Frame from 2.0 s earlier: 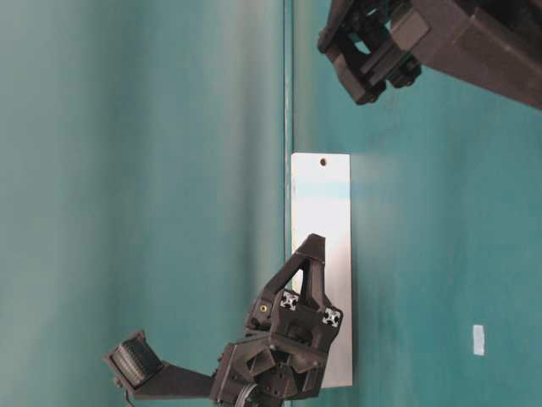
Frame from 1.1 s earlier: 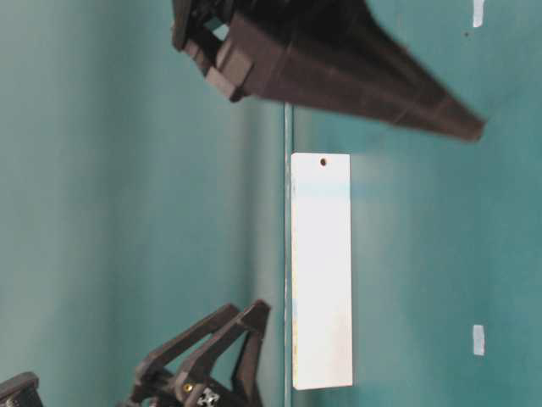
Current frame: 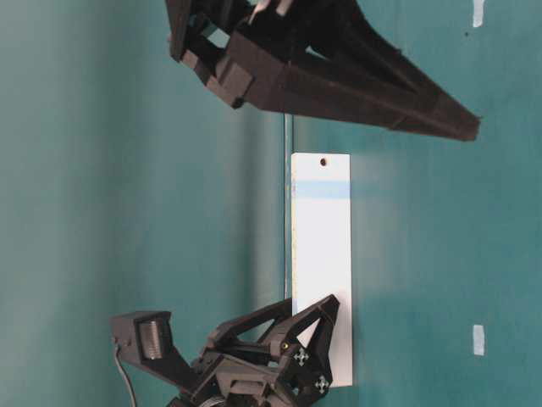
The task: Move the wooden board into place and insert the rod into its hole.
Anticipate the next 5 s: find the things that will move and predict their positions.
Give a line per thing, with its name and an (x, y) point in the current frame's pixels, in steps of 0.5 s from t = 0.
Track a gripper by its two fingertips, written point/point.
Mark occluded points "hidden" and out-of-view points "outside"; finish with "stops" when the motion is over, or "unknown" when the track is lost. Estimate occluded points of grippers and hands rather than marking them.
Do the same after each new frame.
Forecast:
white wooden board: (322, 270) (322, 270) (322, 269) (312, 265) (297, 238) (355, 158) (381, 167) (397, 177) (414, 183) (433, 179) (433, 171)
left gripper: (335, 298)/(302, 300) (350, 299)/(317, 301) (348, 287)/(327, 290) (338, 283)/(319, 286) (330, 253)/(311, 258) (396, 189)/(379, 197) (423, 193)/(405, 200) (439, 206)/(421, 212) (456, 212)/(437, 218) (475, 207)/(455, 214) (475, 197)/(454, 205)
right gripper: (473, 136)/(477, 123) (494, 134)/(498, 121) (494, 136)/(498, 123) (492, 136)/(496, 122) (491, 137)/(495, 123) (489, 137)/(494, 125) (489, 137)/(494, 125) (486, 139)/(491, 126) stops

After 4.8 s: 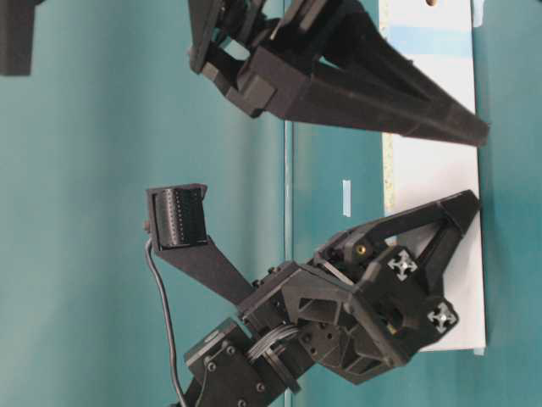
left gripper: (475, 196)/(456, 203) (476, 199)/(453, 206) (463, 210)/(431, 216) (437, 266)/(397, 263) (416, 313)/(376, 304) (405, 317)/(366, 308) (403, 316)/(364, 306) (408, 321)/(369, 310) stops
right gripper: (484, 142)/(488, 129) (487, 141)/(491, 128) (483, 147)/(487, 134) (516, 174)/(518, 102) outside outside outside outside outside outside outside

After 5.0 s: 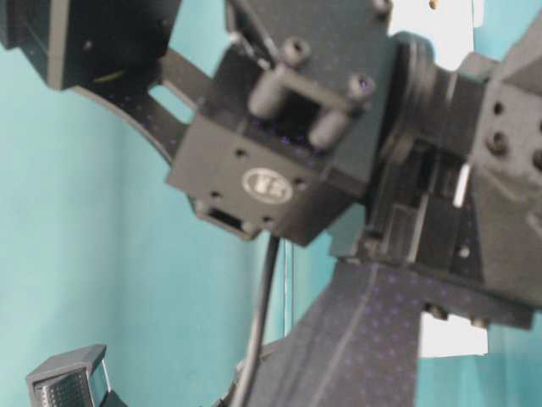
short wooden rod: hidden hidden hidden hidden (239, 345) (204, 205) (213, 159) (239, 113) (265, 73) (274, 54) (348, 51)
left gripper: (411, 322)/(371, 311) (412, 322)/(372, 311) (412, 323)/(372, 312) (412, 323)/(372, 312) (412, 323)/(372, 312) (424, 315)/(382, 305) (474, 271)/(421, 270) (481, 242)/(430, 249) (467, 227)/(427, 236) (463, 226)/(441, 232) (464, 226)/(441, 232)
right gripper: outside outside outside outside (214, 373)/(225, 364) (181, 233)/(192, 223) (191, 182)/(201, 173) (217, 135)/(227, 126) (242, 95)/(253, 87) (254, 74)/(265, 66) (327, 69)/(338, 61)

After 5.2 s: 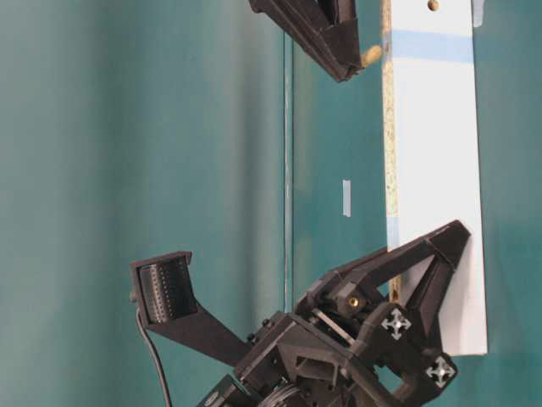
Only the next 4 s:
short wooden rod: (366, 58) (375, 55) (373, 51) (374, 46) (378, 46) (387, 49) stops
right gripper: (346, 78)/(357, 70) (356, 76)/(367, 67) (351, 64)/(361, 57) (354, 50)/(365, 43) (361, 50)/(372, 43) (376, 61)/(386, 53) (376, 69)/(387, 61) (373, 57)/(395, 42) (368, 42)/(403, 19)

